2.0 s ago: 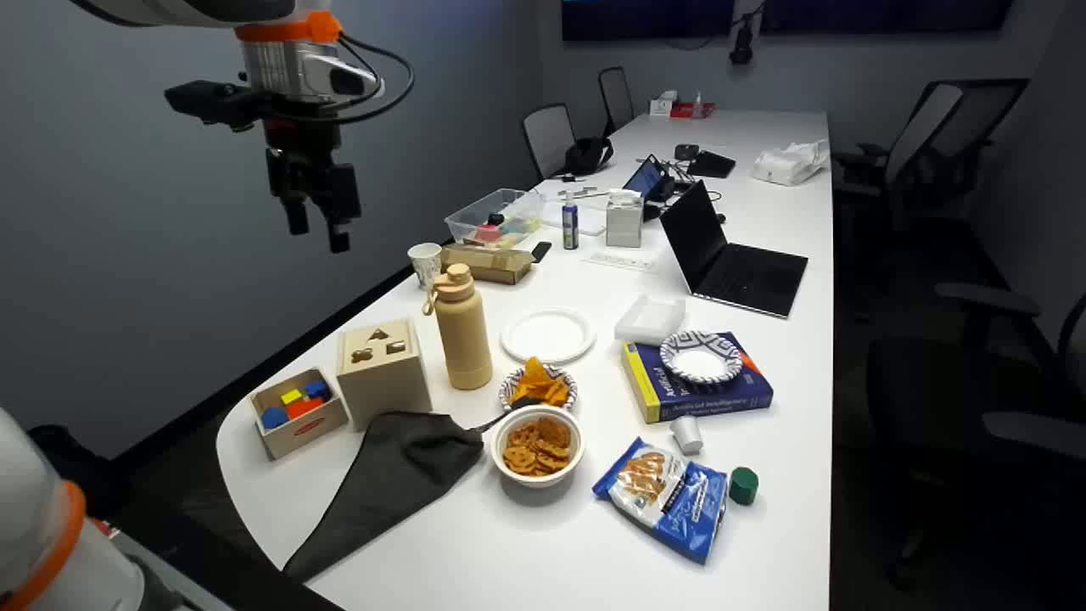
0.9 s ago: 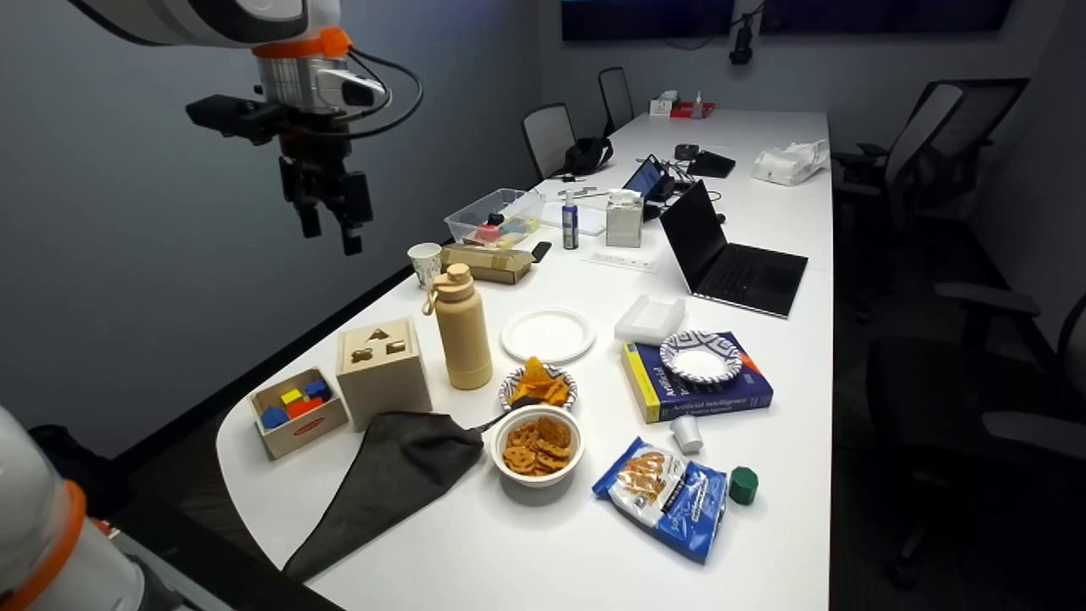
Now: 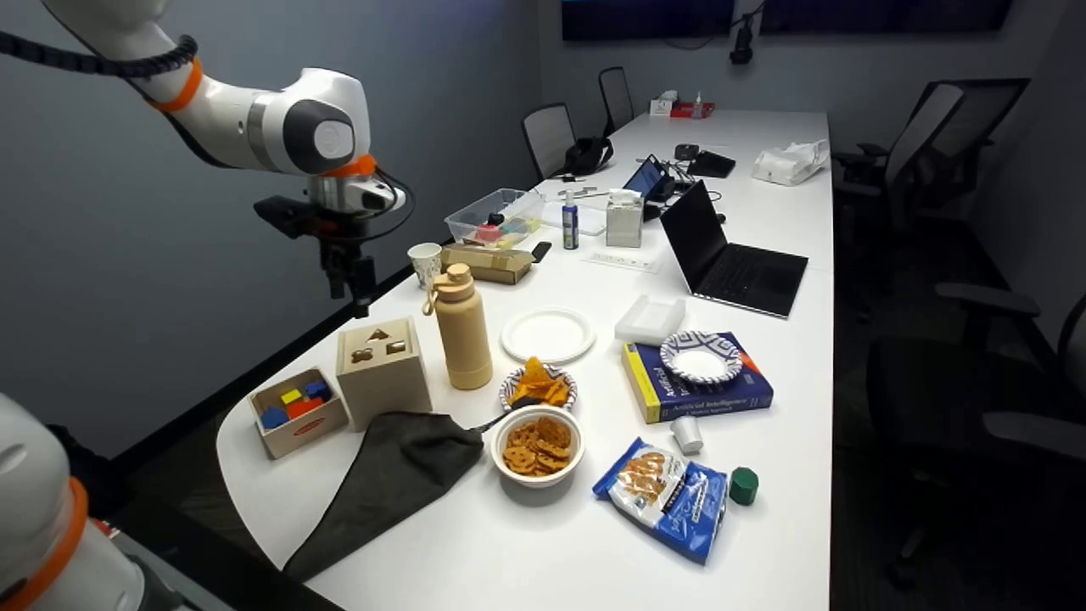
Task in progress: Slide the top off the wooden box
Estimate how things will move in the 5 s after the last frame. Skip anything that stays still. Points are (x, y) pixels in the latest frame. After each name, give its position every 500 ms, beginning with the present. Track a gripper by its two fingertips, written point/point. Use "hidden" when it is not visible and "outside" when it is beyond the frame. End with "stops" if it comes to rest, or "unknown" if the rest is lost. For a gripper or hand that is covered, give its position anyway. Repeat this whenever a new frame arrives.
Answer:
gripper: (363, 317)/(341, 299) (373, 354)/(360, 333) (374, 373)/(364, 350) (368, 377)/(359, 354) (364, 379)/(358, 357) (364, 373)/(359, 352) (366, 367)/(360, 347) (368, 361)/(362, 342) (372, 360)/(363, 341) (365, 354)/(356, 338) (359, 343)/(349, 332)

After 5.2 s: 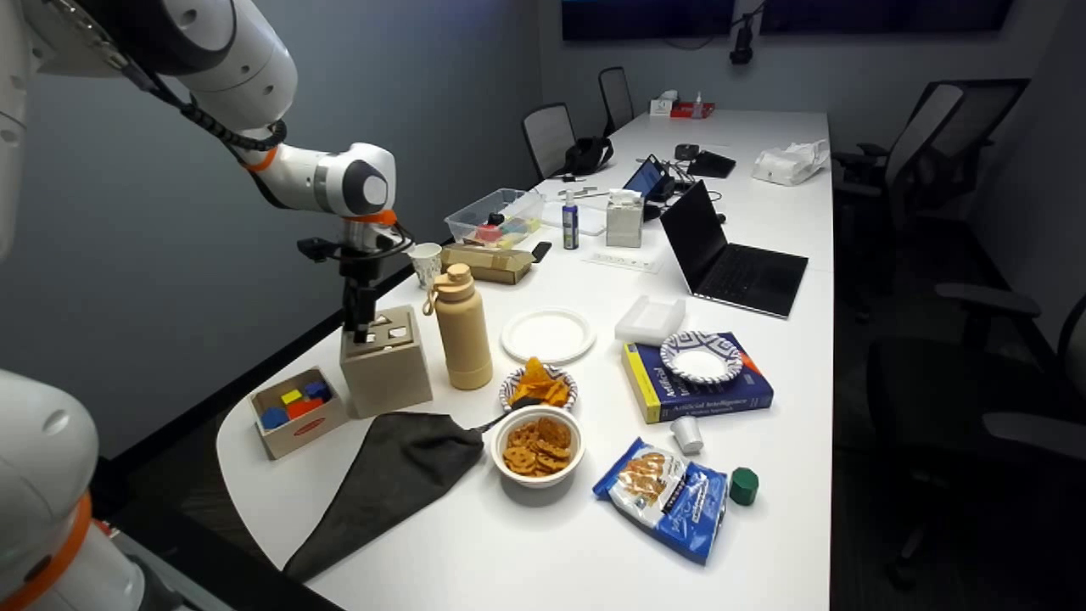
gripper: (362, 342)/(352, 332) (374, 337)/(362, 325) (384, 331)/(367, 311) (379, 333)/(361, 309) (380, 334)/(362, 310) (375, 333)/(357, 309) (357, 334)/(341, 310) (359, 338)/(344, 314) stops

